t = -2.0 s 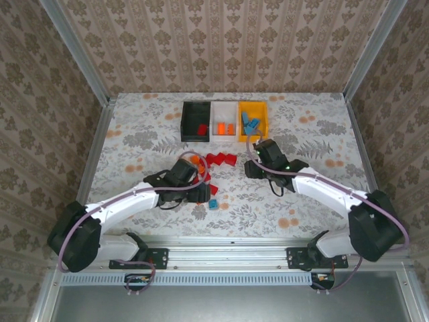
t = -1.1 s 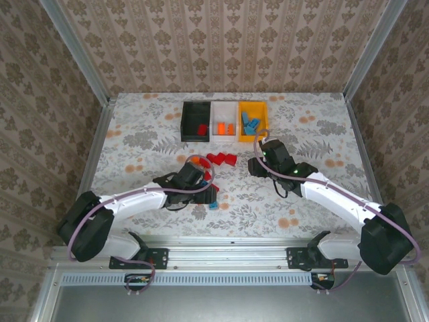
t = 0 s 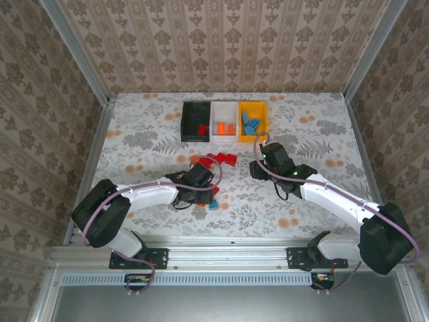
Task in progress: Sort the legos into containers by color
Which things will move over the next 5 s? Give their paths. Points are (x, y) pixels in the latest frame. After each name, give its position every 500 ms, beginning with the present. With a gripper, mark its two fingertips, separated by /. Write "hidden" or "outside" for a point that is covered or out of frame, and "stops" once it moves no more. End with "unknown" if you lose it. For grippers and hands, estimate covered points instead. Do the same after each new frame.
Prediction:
orange lego brick: (201, 202) hidden hidden hidden (227, 129) stops
robot's left gripper: (197, 196)/(209, 197) (201, 195)/(207, 195) (219, 140)/(225, 141) (226, 122)/(232, 123) (218, 119)/(235, 121) (187, 150)/(204, 150) (179, 165)/(193, 164) (180, 163)/(194, 162) (183, 158)/(196, 157) (190, 152)/(202, 150) (193, 154)/(201, 152)

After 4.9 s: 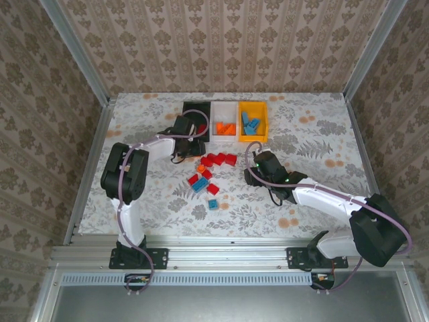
robot's left gripper: (192, 153)/(202, 151) (193, 154)/(200, 153) (194, 153)/(200, 152) (213, 124)/(220, 124) (221, 122)/(231, 122) (203, 120)/(224, 121) (156, 174)/(178, 169) (155, 178)/(175, 172) (157, 180)/(177, 174) (161, 184)/(178, 173) (162, 186)/(179, 175)
robot's right gripper: (249, 172)/(262, 170) (249, 172)/(262, 170) (249, 172)/(262, 170) (250, 171)/(263, 169) (251, 171)/(264, 169) (245, 172)/(260, 170) (224, 159)/(241, 157) (229, 159)/(240, 158) (230, 157)/(240, 156) (196, 122)/(206, 119) (191, 123)/(202, 119)

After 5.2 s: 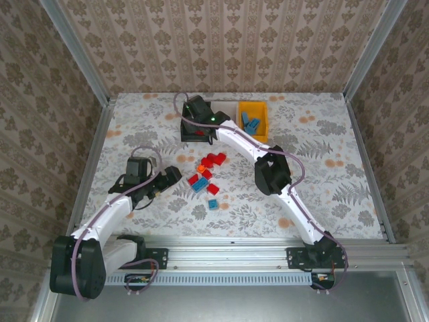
red lego brick: (193, 179) (193, 179) hidden (192, 178) (188, 179) hidden hidden hidden (196, 120) hidden hidden
robot's left gripper: (162, 186)/(179, 175) (162, 186)/(179, 175) (180, 184)/(196, 181) (182, 177)/(195, 177) (175, 176)/(188, 175) (179, 178)/(194, 178) (184, 176)/(189, 176) (189, 124)/(194, 124) (194, 119)/(204, 118) (178, 124)/(199, 121) (152, 171)/(173, 164)
robot's right gripper: (190, 122)/(203, 117) (199, 133)/(213, 127) (224, 164)/(238, 160) (234, 164)/(249, 161) (234, 163)/(249, 160) (237, 166)/(252, 163) (238, 168)/(253, 165) (239, 169)/(254, 166) (241, 174)/(256, 171) (219, 188)/(233, 181) (207, 193)/(220, 184)

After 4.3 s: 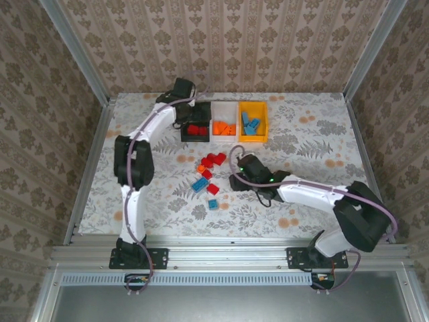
red lego brick: (212, 189) hidden hidden hidden hidden hidden hidden (199, 124) stops
long blue lego brick: (200, 184) (200, 184) (200, 184) (200, 184) (200, 184) (200, 184) (200, 184) (200, 184) (198, 185) (202, 182) (208, 178)
robot's left gripper: (189, 119)/(207, 117) (159, 163)/(180, 157) (148, 172)/(168, 164) (156, 184)/(173, 174) (159, 199)/(174, 186) (159, 198)/(173, 185) (161, 191)/(175, 179) (184, 181)/(202, 182) (192, 181)/(207, 186) (200, 186)/(206, 188) (238, 128)/(244, 130)
robot's right gripper: (234, 179)/(248, 175) (210, 193)/(223, 184) (210, 188)/(218, 183) (215, 177)/(222, 174) (195, 137)/(202, 135) (193, 120)/(205, 115) (186, 122)/(200, 114) (235, 148)/(251, 145) (256, 150)/(274, 149) (260, 151)/(277, 150) (271, 174)/(287, 177)

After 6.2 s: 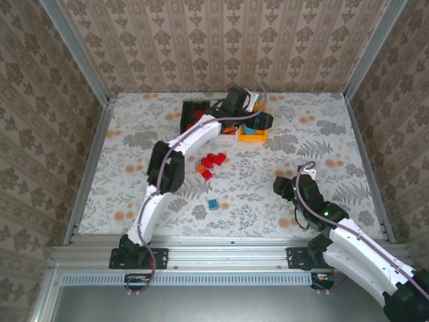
small blue lego brick: (213, 204) hidden hidden hidden hidden hidden hidden (250, 117) stops
round orange lego piece: (200, 168) (200, 168) (200, 168) (200, 168) (200, 168) (200, 168) (200, 168) (200, 170) (197, 173) (195, 176) (195, 179)
robot's left gripper: (252, 117)/(270, 121) (179, 153)/(199, 148) (155, 183)/(173, 171) (154, 189)/(172, 177) (160, 194)/(176, 182) (161, 188)/(177, 177) (160, 191)/(177, 179) (161, 204)/(176, 191) (161, 206)/(176, 194) stops
robot's right gripper: (279, 179)/(295, 184) (230, 188)/(249, 185) (201, 203)/(217, 197) (211, 204)/(217, 201) (239, 132)/(246, 131) (248, 113)/(258, 113) (233, 118)/(247, 116) (202, 159)/(214, 155) (202, 160)/(210, 157) (199, 166)/(208, 163) (200, 174)/(211, 168)

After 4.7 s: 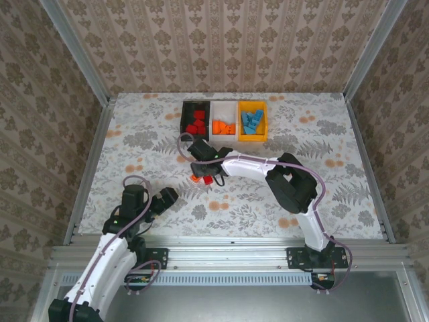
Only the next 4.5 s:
robot's left gripper: (161, 207)/(175, 195) (161, 208)/(175, 196) (161, 209)/(175, 196) (161, 210)/(176, 197) (161, 209)/(176, 196) (162, 207)/(177, 194) (169, 193)/(187, 185) (186, 176)/(204, 178) (189, 179)/(202, 184) (191, 177)/(197, 179)
robot's right gripper: (197, 169)/(208, 165) (199, 173)/(211, 168) (200, 177)/(208, 172) (202, 173)/(207, 170) (205, 153)/(210, 151) (198, 115)/(203, 114) (195, 122)/(206, 118) (241, 142)/(254, 143) (249, 152)/(263, 154) (252, 152)/(266, 153)

